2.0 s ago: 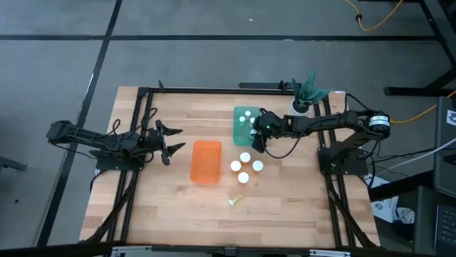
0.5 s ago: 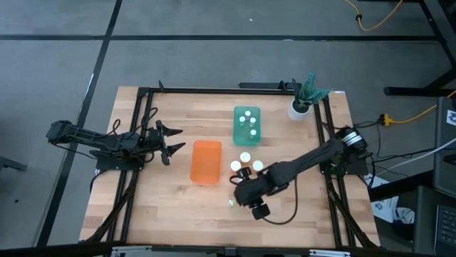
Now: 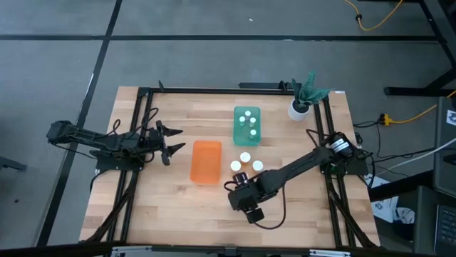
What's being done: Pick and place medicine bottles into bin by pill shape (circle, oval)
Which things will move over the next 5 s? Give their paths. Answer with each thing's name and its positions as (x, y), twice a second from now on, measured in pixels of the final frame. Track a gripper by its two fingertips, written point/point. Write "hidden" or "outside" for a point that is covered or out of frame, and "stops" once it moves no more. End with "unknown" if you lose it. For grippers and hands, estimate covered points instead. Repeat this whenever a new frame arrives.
small clear vial with white cap: hidden hidden hidden hidden hidden (272, 183) (275, 172) stops
right gripper: (237, 193)/(242, 205) (235, 194)/(240, 204) (234, 195)/(239, 204) (235, 197)/(238, 203) (237, 197)/(239, 201) (265, 181)/(262, 188) (274, 166)/(269, 172) stops

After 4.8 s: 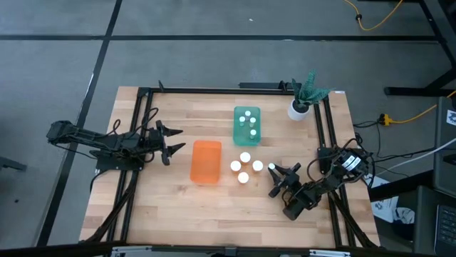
right gripper: (274, 164)/(268, 168) (273, 163)/(266, 170) (274, 162)/(268, 170) (275, 161)/(269, 170) (283, 156)/(279, 168) (288, 157)/(285, 169) (280, 161)/(278, 173) (276, 163)/(275, 174) (273, 165)/(274, 173) (273, 166)/(274, 172) (261, 151)/(262, 156)

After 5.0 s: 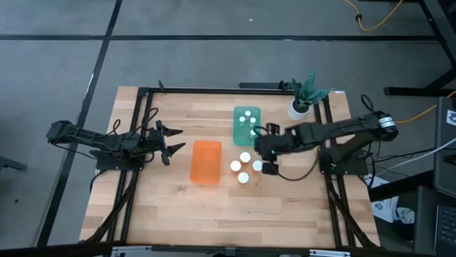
right gripper: (261, 151)/(262, 156) (254, 142)/(254, 148) (246, 134)/(245, 140) (241, 129)/(240, 135) (241, 130)/(240, 136) (241, 127)/(239, 136) (241, 121)/(239, 131) (260, 141)/(259, 150) (279, 162)/(278, 169) (277, 164)/(277, 171) (275, 164)/(275, 172)

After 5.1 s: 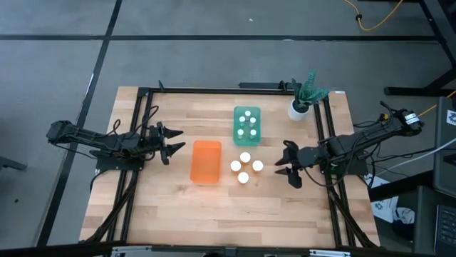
amber pill bottle with white cap: (257, 167) (257, 167) (257, 167) (257, 167) hidden hidden (229, 158) (219, 154) hidden hidden hidden
right gripper: (274, 164)/(274, 172) (271, 160)/(271, 172) (264, 161)/(265, 175) (257, 159)/(258, 173) (255, 160)/(256, 172) (253, 161)/(254, 171) (236, 154)/(237, 164) (219, 148)/(220, 158) (212, 146)/(213, 156) (212, 145)/(213, 158) (223, 149)/(225, 163)

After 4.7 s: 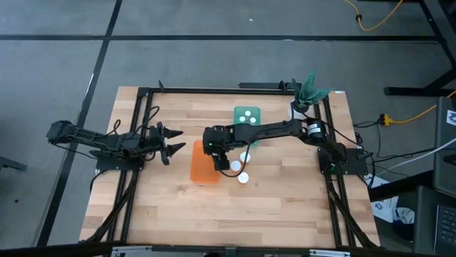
right gripper: (212, 144)/(214, 158) (230, 152)/(232, 166) (248, 159)/(251, 173) (261, 169)/(262, 183) (262, 167)/(261, 180) (257, 156)/(253, 169) (247, 153)/(244, 166) (244, 152)/(241, 165) (241, 153)/(240, 165) (242, 153)/(242, 165) (244, 152)/(245, 165)

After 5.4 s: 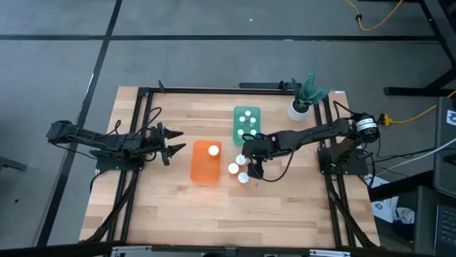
amber pill bottle with white cap: (241, 161) hidden hidden hidden hidden hidden (215, 155) (207, 166) (202, 168) stops
right gripper: (245, 152)/(247, 165) (241, 152)/(243, 166) (237, 153)/(240, 166) (237, 155)/(238, 166) (236, 156)/(237, 166) (226, 152)/(227, 162) (215, 149)/(217, 159) (206, 161)/(207, 171) (201, 162)/(204, 173) (203, 158)/(205, 173) (216, 157)/(220, 171)

